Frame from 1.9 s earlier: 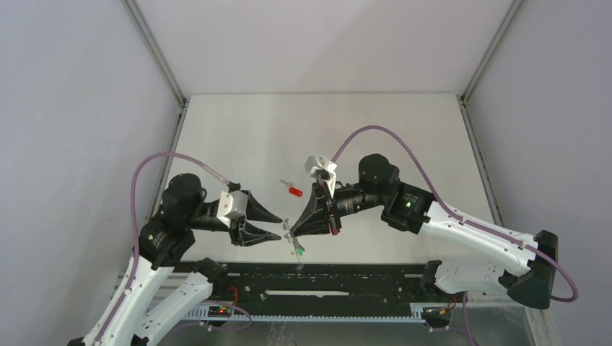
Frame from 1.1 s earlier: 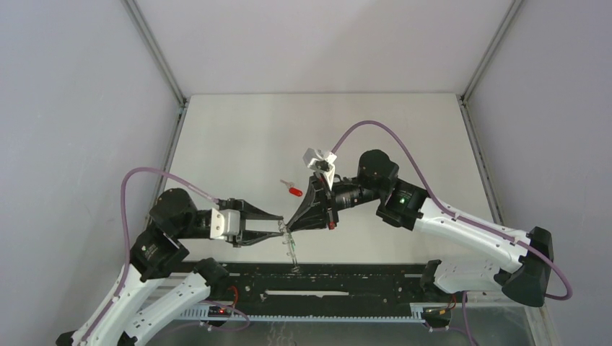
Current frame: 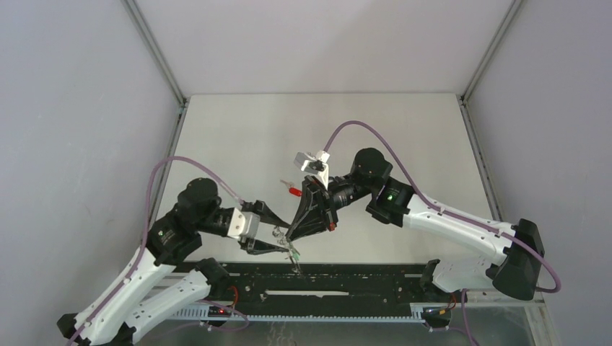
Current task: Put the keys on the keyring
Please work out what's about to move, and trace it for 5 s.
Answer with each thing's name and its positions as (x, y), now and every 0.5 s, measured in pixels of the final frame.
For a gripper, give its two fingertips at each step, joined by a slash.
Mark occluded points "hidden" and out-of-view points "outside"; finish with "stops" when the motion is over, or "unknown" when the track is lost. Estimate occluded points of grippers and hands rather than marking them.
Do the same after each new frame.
flat metal keyring plate: (289, 248) (297, 250) (287, 232) (280, 219) (280, 217) (282, 208) (288, 191) (296, 234) (295, 244) stops
key with green tag: (295, 253) (301, 247) (291, 237) (288, 232) (289, 236) (289, 231) (290, 200) hidden hidden (304, 228) (301, 231)
robot's left gripper: (293, 230)/(289, 249) (288, 246)/(288, 246) (281, 229)/(281, 229) (269, 225)/(269, 225) (269, 226)/(269, 226) (281, 218)/(281, 218) (287, 196)/(287, 196) (293, 226)/(293, 226) (291, 233)/(291, 233) stops
robot's right gripper: (286, 236)/(286, 236) (288, 237)/(288, 236) (304, 236)/(298, 224) (304, 222)/(304, 209) (297, 237)/(296, 222) (296, 232)/(300, 213) (314, 220)/(318, 210) (325, 213)/(331, 199) (317, 227)/(319, 209) (312, 232)/(306, 210) (304, 237)/(297, 218)

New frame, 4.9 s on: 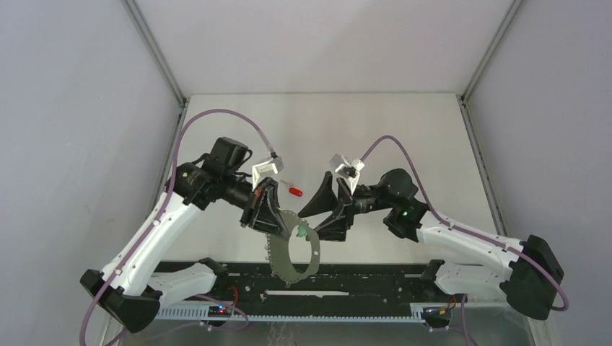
flat metal keyring plate: (293, 246) (295, 244) (295, 242) (297, 234) (301, 224) (305, 213) (304, 202) (297, 189) (293, 184) (290, 187) (288, 195)
key with green tag: (301, 231) (302, 228) (304, 228) (305, 219) (306, 207) (308, 194) (307, 182) (300, 170) (296, 165) (295, 170) (288, 191)
robot's left gripper: (289, 237)/(289, 237) (290, 234)/(290, 234) (291, 232)/(291, 232) (292, 225)/(292, 225) (294, 206)/(294, 206) (295, 199)/(294, 202) (268, 164)/(279, 196) (284, 199)/(283, 226) (295, 199)/(296, 211) (290, 201)/(290, 204) (287, 203)/(288, 210)
robot's right gripper: (306, 237)/(298, 216) (296, 227)/(296, 227) (298, 225)/(298, 225) (305, 225)/(303, 212) (325, 228)/(326, 202) (315, 216)/(315, 216) (317, 207)/(317, 207) (307, 190)/(307, 190) (304, 191)/(304, 191) (303, 194)/(303, 194) (304, 188)/(315, 181)

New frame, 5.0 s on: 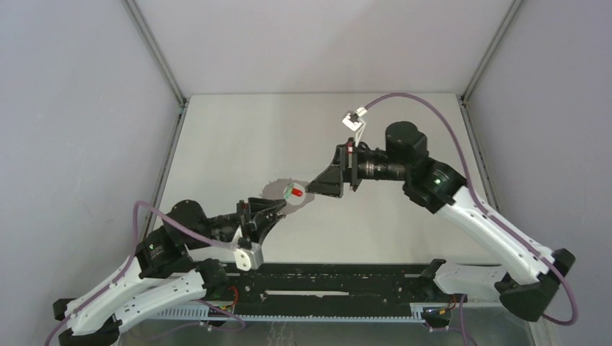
flat metal keyring plate: (288, 196) (286, 210) (285, 218) (285, 225) (282, 229) (286, 229) (290, 229) (292, 227) (299, 209) (292, 197) (292, 196)
key with green tag: (288, 193) hidden hidden hidden (285, 248) (288, 247) (295, 240) (291, 240) (294, 232) hidden hidden
robot's left gripper: (287, 204)/(288, 211) (287, 213)/(288, 221) (288, 220)/(288, 227) (288, 225)/(288, 233) (286, 221)/(286, 238) (287, 225)/(287, 231) (288, 227)/(288, 230) (288, 217)/(290, 230) (291, 215)/(291, 215) (288, 199)/(288, 199) (287, 198)/(287, 198)
robot's right gripper: (306, 188)/(317, 179) (310, 208)/(324, 176) (300, 225)/(306, 194) (293, 236)/(293, 216) (295, 222)/(295, 222) (297, 226)/(297, 226) (297, 227)/(297, 227) (300, 222)/(300, 222) (297, 217)/(301, 195) (285, 198)/(297, 179) (283, 188)/(287, 183)

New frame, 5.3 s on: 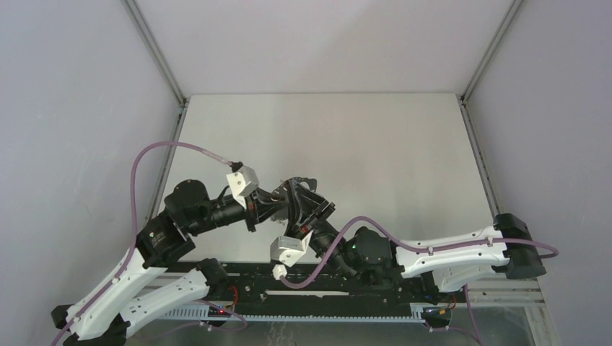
flat metal keyring plate: (293, 199) (292, 200) (294, 202) (295, 207) (293, 219) (289, 238) (291, 242) (295, 236) (290, 241) stops
key with green tag: hidden hidden hidden hidden (299, 235) (288, 253) (288, 258) (295, 255) (291, 260) (288, 260) (290, 252)
robot's left gripper: (288, 201)/(288, 201) (287, 202)/(287, 202) (289, 206)/(289, 206) (287, 203)/(291, 216) (282, 206)/(285, 242) (278, 208)/(280, 227) (287, 223)/(286, 237) (289, 230)/(288, 235) (289, 229)/(289, 229) stops
robot's right gripper: (287, 185)/(290, 181) (290, 182)/(290, 182) (294, 191)/(294, 191) (293, 195)/(293, 195) (297, 201)/(297, 201) (295, 219)/(295, 219) (293, 227)/(293, 227) (291, 231)/(291, 231) (292, 231)/(292, 229) (292, 221)/(293, 208) (290, 229)/(291, 218)

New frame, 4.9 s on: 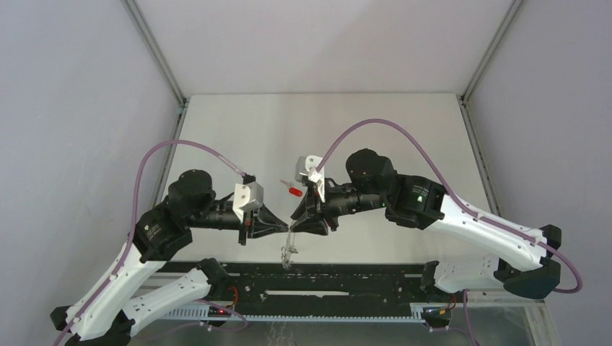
key with green tag: (290, 252) (291, 252) (299, 251) (293, 255) (306, 246) (309, 248) (292, 254) (288, 253) (301, 251) (292, 251) (289, 253)
robot's right gripper: (291, 229)/(292, 218) (290, 227)/(290, 222) (292, 229)/(292, 229) (295, 228)/(295, 228) (293, 224)/(293, 224) (292, 225)/(292, 225) (297, 217)/(297, 202) (290, 226)/(291, 214) (290, 232)/(290, 221) (291, 229)/(291, 229) (290, 228)/(290, 228)

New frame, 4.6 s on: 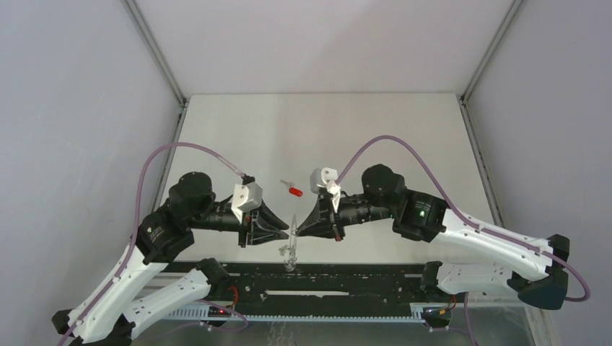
flat metal keyring plate: (292, 243) (290, 238) (287, 235) (284, 232) (281, 229) (284, 230) (286, 232) (286, 238) stops
robot's left gripper: (289, 228)/(289, 235) (290, 226)/(290, 236) (290, 226)/(289, 231) (288, 229)/(288, 229) (282, 222)/(282, 222) (279, 218)/(279, 218) (283, 222)/(283, 222) (285, 229)/(285, 229) (286, 230)/(286, 230) (286, 226)/(287, 237) (287, 232)/(287, 233)
robot's right gripper: (296, 232)/(296, 232) (289, 226)/(289, 226) (286, 227)/(286, 227) (285, 227)/(285, 227) (296, 233)/(295, 218) (297, 233)/(297, 216) (289, 231)/(290, 215) (287, 235)/(286, 219) (287, 240)/(285, 226) (286, 231)/(286, 231) (287, 232)/(287, 232)

